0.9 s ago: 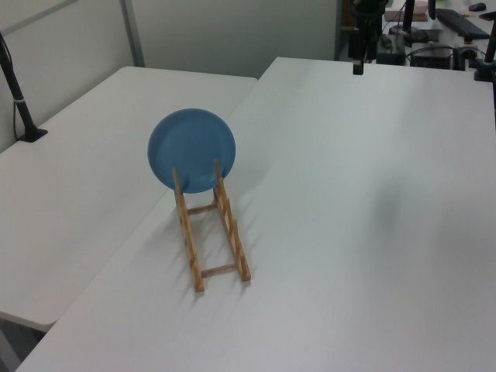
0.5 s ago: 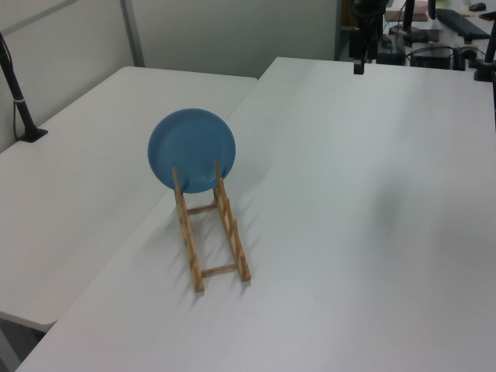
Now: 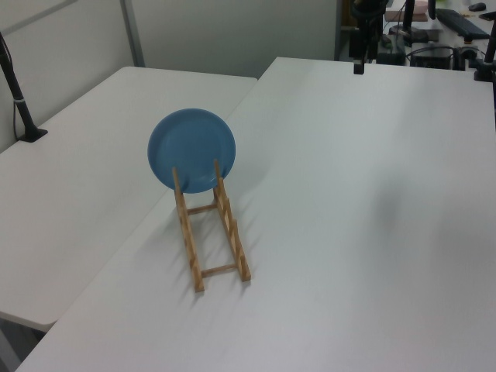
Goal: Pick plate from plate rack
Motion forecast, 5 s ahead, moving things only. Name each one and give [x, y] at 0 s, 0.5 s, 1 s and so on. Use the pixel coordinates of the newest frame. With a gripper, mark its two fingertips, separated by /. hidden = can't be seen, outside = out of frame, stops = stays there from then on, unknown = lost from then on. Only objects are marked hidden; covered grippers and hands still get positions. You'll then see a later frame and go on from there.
gripper: [372, 60]/[359, 74] [372, 60]/[359, 74] [369, 60]/[356, 74] [334, 54]/[322, 68] [280, 64]/[263, 83] [246, 86]/[225, 104] [225, 107]/[214, 117] [224, 109]/[213, 120] [221, 111]/[214, 117] [224, 109]/[212, 122] [219, 115]/[214, 119]

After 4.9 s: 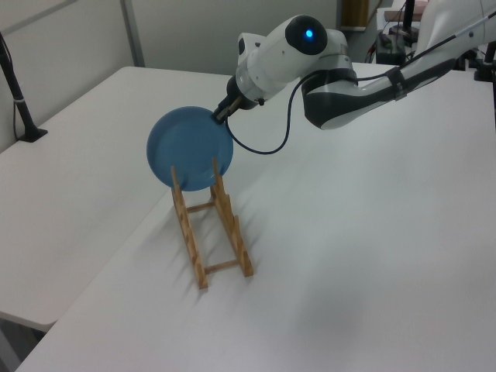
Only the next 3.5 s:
blue plate: [190, 148] [180, 131] [177, 103] [238, 101] [318, 126] [369, 166] [376, 184] [374, 191]
gripper: [219, 114]/[214, 119] [214, 106]/[212, 107] [214, 81]/[212, 82] [253, 58]/[252, 59] [324, 90]/[324, 92] [359, 138]/[360, 139] [359, 173]/[360, 173] [354, 165]/[360, 170]

